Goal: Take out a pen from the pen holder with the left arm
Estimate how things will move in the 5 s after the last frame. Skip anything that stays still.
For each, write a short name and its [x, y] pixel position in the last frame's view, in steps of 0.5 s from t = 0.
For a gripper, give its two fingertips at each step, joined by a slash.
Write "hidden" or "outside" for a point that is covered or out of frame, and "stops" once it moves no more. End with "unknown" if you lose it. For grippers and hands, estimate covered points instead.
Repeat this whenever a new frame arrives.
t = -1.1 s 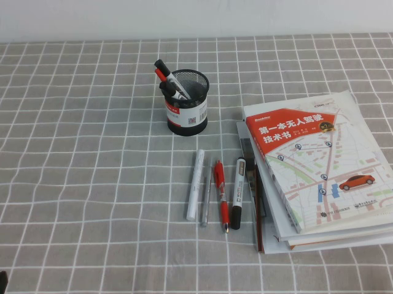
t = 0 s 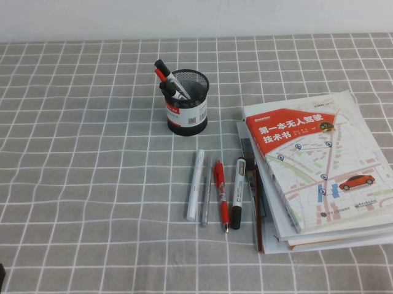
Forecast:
white marker with black cap: [176, 85] [176, 85] [176, 85] [176, 85] [176, 85] [176, 85] [176, 85] [176, 86] [177, 82] [174, 64] [166, 95]
black robot gripper: [0, 265]/[2, 265] outside outside [102, 66]/[108, 77] [171, 76]/[177, 91] [175, 84]/[180, 104] [180, 80]/[184, 97] [180, 84]/[184, 97] [177, 80]/[182, 90] [173, 58]/[177, 68] [159, 87]/[161, 97]

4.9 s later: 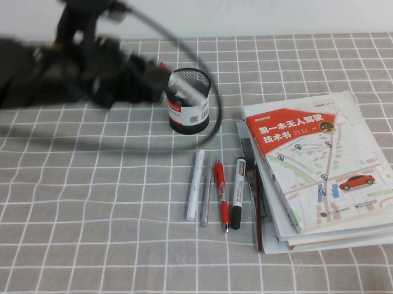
white marker with black cap: [175, 82] [131, 149] [138, 159] [163, 167] [156, 177] stops
black robot gripper: [167, 73]/[168, 83] [129, 146]/[133, 153] [154, 149]/[159, 156] [170, 162]/[177, 166] [147, 173]/[185, 184] [133, 156]/[153, 164] [109, 145]/[118, 151] [65, 178]/[75, 184] [28, 228]/[37, 233] outside outside

